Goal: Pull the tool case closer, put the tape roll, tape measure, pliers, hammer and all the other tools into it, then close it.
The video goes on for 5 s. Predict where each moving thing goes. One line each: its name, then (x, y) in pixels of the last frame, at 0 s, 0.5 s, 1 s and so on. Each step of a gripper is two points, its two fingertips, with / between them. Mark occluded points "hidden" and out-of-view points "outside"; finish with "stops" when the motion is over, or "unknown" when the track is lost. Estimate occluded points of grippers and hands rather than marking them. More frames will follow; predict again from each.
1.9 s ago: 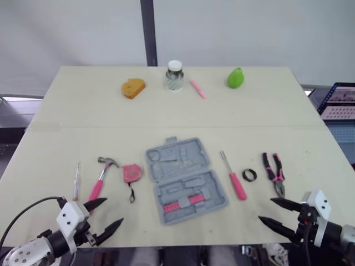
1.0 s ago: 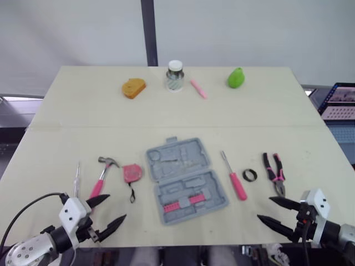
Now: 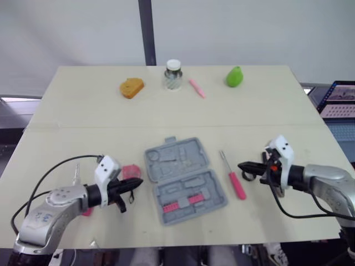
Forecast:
grey tool case: (185, 181) (185, 181) (185, 181) (185, 181) (186, 184) (189, 191) (189, 198) (189, 204) (189, 207) (190, 212) (191, 214)
left gripper: (142, 179)/(143, 181) (147, 183)/(148, 185) (152, 184)/(153, 186) (158, 181)/(158, 183) (159, 182)/(159, 183) (160, 187)/(160, 189) (160, 194)/(160, 196) (159, 199)/(160, 200) (160, 201)/(160, 202) (159, 206)/(159, 208) (159, 208)/(160, 210)
right gripper: (239, 164)/(237, 166) (226, 164)/(226, 165) (213, 165)/(213, 167) (207, 167)/(207, 168) (210, 173)/(210, 175) (214, 182)/(214, 183) (215, 189)/(215, 190) (216, 195)/(216, 196) (218, 199)/(218, 201) (218, 203)/(218, 205) (219, 203)/(219, 205)

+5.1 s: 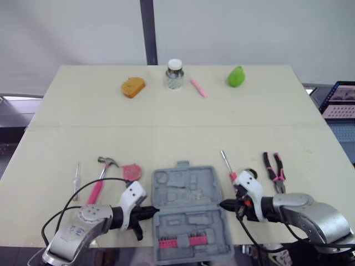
left gripper: (159, 209)/(160, 211) (159, 208)/(159, 210) (135, 192)/(136, 193) (112, 183)/(117, 189) (94, 194)/(111, 213) (93, 198)/(111, 217) (120, 186)/(131, 215) (136, 188)/(145, 219) (145, 189)/(153, 222) stops
right gripper: (219, 203)/(219, 205) (222, 206)/(222, 208) (238, 198)/(237, 201) (256, 200)/(253, 205) (271, 199)/(260, 218) (273, 201)/(262, 222) (273, 194)/(264, 215) (267, 179)/(261, 202) (261, 170)/(257, 194) (255, 171)/(252, 194) (248, 171)/(247, 193)

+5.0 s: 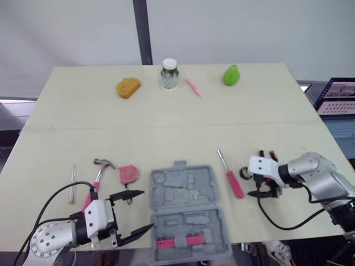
black tape roll: (247, 173) (247, 173) (245, 176) (240, 168) (204, 169) (176, 172) (160, 174) (154, 176) stops
left gripper: (145, 192)/(155, 224) (145, 192)/(155, 223) (145, 192)/(155, 223) (143, 181)/(154, 210) (126, 177)/(140, 202) (109, 182)/(125, 204) (101, 186)/(119, 206) (98, 188)/(117, 207) (98, 186)/(118, 206) (99, 186)/(118, 206) (101, 184)/(120, 203)
right gripper: (248, 171)/(247, 193) (245, 170)/(243, 190) (243, 178)/(242, 181) (238, 170)/(237, 174) (203, 172)/(202, 176) (174, 175)/(173, 179) (158, 177)/(157, 180) (151, 178)/(150, 181) (150, 179)/(149, 182) (147, 179)/(148, 183) (147, 178)/(148, 182)

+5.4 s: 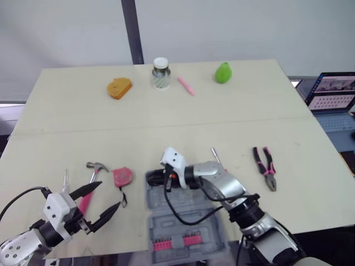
black tape roll: (154, 178) (154, 178) (154, 179) (154, 179) (154, 179) (155, 179) (156, 179) (161, 178) stops
pink tape measure: (123, 177) (123, 177) (123, 177) (123, 177) (124, 177) (124, 176) (125, 176) (131, 173) stops
left gripper: (102, 182)/(121, 202) (103, 181)/(121, 201) (104, 181)/(123, 201) (106, 183)/(124, 204) (110, 182)/(125, 204) (112, 183)/(126, 207) (109, 199)/(122, 223) (105, 209)/(119, 233) (110, 204)/(124, 227) (101, 204)/(120, 217) (92, 203)/(116, 207)
right gripper: (147, 178)/(148, 181) (147, 178)/(148, 181) (147, 178)/(148, 181) (147, 178)/(148, 181) (174, 170)/(174, 174) (211, 167)/(208, 175) (263, 196)/(254, 214) (265, 208)/(256, 228) (266, 207)/(257, 227) (259, 194)/(252, 218) (253, 181)/(246, 209)

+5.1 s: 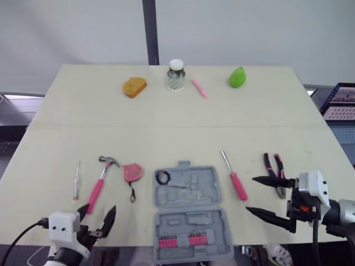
pink tape measure: (131, 173) (131, 173) (131, 173) (131, 173) (132, 173) (134, 172) (135, 172) (135, 173) (131, 180) (127, 186) (124, 191)
left gripper: (90, 203)/(115, 205) (104, 189)/(126, 191) (121, 186)/(145, 188) (126, 185)/(149, 187) (124, 178)/(148, 180) (123, 178)/(146, 180) (125, 180)/(146, 181) (131, 182)/(138, 182) (126, 189)/(132, 189) (121, 196)/(125, 197) (118, 201)/(121, 202)
right gripper: (252, 178)/(245, 207) (255, 172)/(248, 200) (258, 168)/(252, 195) (260, 169)/(253, 196) (261, 169)/(253, 196) (261, 171)/(251, 198) (262, 169)/(252, 195) (262, 169)/(252, 195) (261, 168)/(251, 194) stops

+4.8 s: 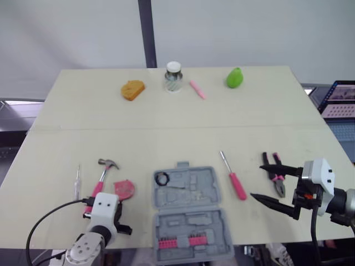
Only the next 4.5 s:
left gripper: (118, 201)/(121, 201) (117, 202)/(120, 203) (117, 204)/(120, 205) (112, 195)/(119, 200) (105, 178)/(119, 191) (109, 169)/(122, 187) (120, 165)/(127, 188) (121, 170)/(125, 194) (118, 177)/(119, 200) (120, 179)/(120, 202)
right gripper: (259, 167)/(250, 193) (258, 168)/(249, 194) (256, 169)/(248, 195) (254, 170)/(246, 196) (252, 170)/(245, 196) (256, 172)/(248, 198) (264, 175)/(255, 201) (266, 177)/(257, 203) (266, 177)/(257, 203) (266, 179)/(257, 206)

